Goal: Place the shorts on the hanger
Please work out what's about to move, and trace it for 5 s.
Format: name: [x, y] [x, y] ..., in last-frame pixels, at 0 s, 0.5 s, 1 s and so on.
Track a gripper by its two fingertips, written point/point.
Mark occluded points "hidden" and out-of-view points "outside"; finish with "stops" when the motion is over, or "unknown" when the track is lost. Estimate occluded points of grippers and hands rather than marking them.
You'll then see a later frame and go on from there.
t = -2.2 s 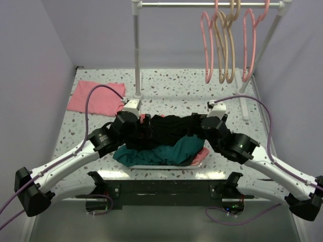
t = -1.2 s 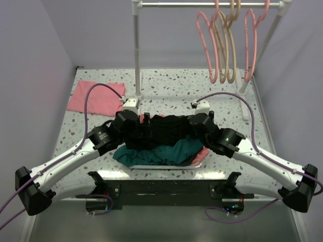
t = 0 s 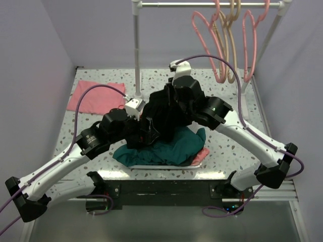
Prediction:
black shorts: [160, 118] [166, 98] [187, 81] [184, 73] [166, 68] [165, 72] [166, 86] [169, 98] [169, 93] [162, 105] [163, 136]
white basket of clothes: [165, 143] [165, 143] [165, 143] [165, 143] [171, 145] [188, 147] [206, 148] [224, 146] [235, 142] stops
robot's left gripper: [144, 126]/[159, 133] [149, 126]/[163, 134] [129, 123]/[147, 124] [118, 131]/[134, 127] [138, 140]/[152, 140] [161, 142]/[174, 142] [165, 141]/[179, 141] [194, 152]/[206, 154] [198, 141]/[212, 145] [169, 135]/[183, 140] [139, 136]/[154, 139]
robot's right gripper: [170, 91]/[170, 91] [178, 64]/[179, 64] [201, 38]/[201, 38] [189, 29]/[190, 29] [175, 18]/[175, 18] [168, 25]/[168, 25] [168, 61]/[168, 61] [162, 69]/[163, 68] [163, 66]/[163, 66] [164, 61]/[164, 61] [159, 131]/[159, 131]

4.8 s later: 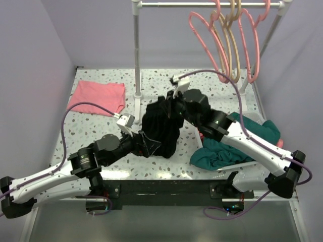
black shorts: [162, 128] [163, 147] [163, 151] [162, 151] [159, 149] [154, 123] [149, 106] [148, 98] [153, 115] [154, 132] [154, 137]
robot's left gripper: [148, 138]/[161, 143] [129, 133]/[144, 132] [140, 135]/[152, 137] [144, 142]/[155, 146] [144, 143]/[144, 143] [128, 93]/[128, 93] [114, 84]/[115, 84] [104, 66]/[104, 66] [120, 93]/[120, 93] [132, 126]/[133, 126] [132, 126]/[136, 126]
robot's right gripper: [161, 103]/[161, 103] [155, 164]/[161, 157] [170, 145]/[181, 140] [176, 151]/[184, 147] [179, 156]/[180, 156] [175, 103]/[175, 103] [185, 77]/[185, 77] [190, 61]/[190, 61] [176, 93]/[176, 93] [163, 109]/[173, 107] [189, 52]/[204, 48]

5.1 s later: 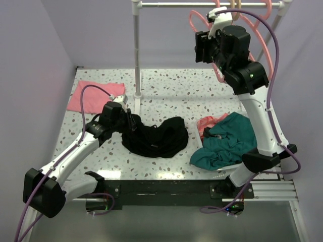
pink hanger: [210, 42] [211, 41] [211, 41] [212, 40] [212, 39] [212, 39] [212, 39] [202, 59] [180, 111] [178, 138] [170, 144]
robot's left gripper: [132, 126]/[136, 126] [132, 126]/[136, 126] [132, 128]/[136, 127] [132, 129]/[136, 129] [132, 129]/[136, 129] [133, 129]/[135, 129] [133, 129]/[135, 129] [132, 129]/[134, 129] [129, 130]/[130, 130] stops
robot's right gripper: [196, 47]/[210, 44] [206, 46]/[218, 43] [209, 46]/[221, 43] [217, 41]/[230, 38] [214, 46]/[223, 44] [216, 50]/[216, 50] [215, 49]/[216, 49] [212, 62]/[213, 62] [189, 124]/[190, 124] [191, 147]/[191, 147] [182, 147]/[183, 147]

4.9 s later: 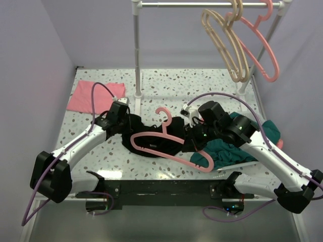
pink hanger: [170, 146] [170, 140] [170, 138] [169, 137] [162, 141] [149, 141] [144, 139] [143, 139] [143, 139] [140, 137] [135, 138]
robot's left gripper: [129, 129]/[130, 129] [128, 128]/[129, 128] [127, 129]/[128, 129] [126, 130]/[127, 130] [124, 131]/[125, 131] [121, 126]/[122, 126] [118, 123]/[129, 125] [131, 118]/[143, 124] [137, 116]/[146, 119] [139, 115]/[143, 116] [134, 115]/[138, 116]
robot's right gripper: [183, 150]/[183, 149] [182, 144]/[182, 144] [183, 142]/[183, 142] [184, 142]/[184, 141] [172, 147]/[173, 146] [159, 147]/[159, 147] [152, 146]/[152, 146] [151, 146]/[151, 146] [151, 147]/[151, 146] [149, 146]/[153, 140] [161, 121]/[169, 119]

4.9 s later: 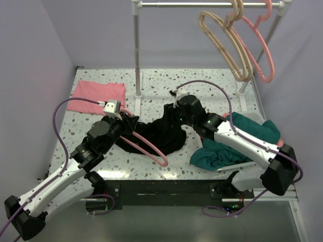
black shorts: [153, 135] [152, 136] [148, 135] [141, 133] [138, 132] [138, 126] [136, 118] [131, 122] [136, 126] [141, 126] [148, 125]
pink hanger: [135, 138] [134, 138] [130, 131] [127, 120] [125, 116] [124, 108] [121, 97] [123, 102] [130, 106] [139, 107] [152, 106]
robot's left gripper: [134, 115]/[138, 116] [133, 116]/[136, 116] [124, 105]/[127, 105] [114, 93]/[118, 92] [115, 92]/[118, 91] [119, 85]/[123, 84] [120, 66]/[125, 65] [134, 76]/[138, 77] [145, 81]/[149, 83] [154, 84]/[158, 86] [160, 76]/[177, 85]
robot's right gripper: [160, 122]/[168, 119] [155, 128]/[159, 127] [164, 125]/[164, 125] [171, 124]/[171, 124] [173, 120]/[173, 120] [155, 108]/[155, 108] [152, 94]/[160, 91] [169, 121]/[178, 108] [162, 134]/[167, 125] [167, 129]/[168, 128] [179, 129]/[180, 128]

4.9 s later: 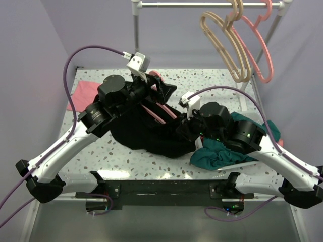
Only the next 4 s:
black shorts: [146, 125] [159, 128] [176, 107] [188, 96] [178, 87] [169, 74] [165, 76] [163, 76] [162, 76]
pink hanger: [149, 106] [166, 106] [184, 82] [187, 62] [171, 47] [166, 36] [161, 36] stops
robot's left gripper: [160, 78]/[176, 86] [149, 68]/[170, 74] [127, 82]/[148, 82] [129, 111]/[148, 111] [131, 112]/[150, 112] [131, 112]/[150, 112] [130, 113]/[149, 114] [131, 116]/[150, 117] [133, 120]/[152, 122]
robot's right gripper: [177, 129]/[178, 128] [190, 128]/[192, 127] [198, 104]/[200, 103] [196, 87]/[198, 86] [179, 71]/[181, 70] [174, 59]/[176, 59] [165, 59]/[167, 59] [156, 65]/[170, 63] [179, 96]/[194, 95]

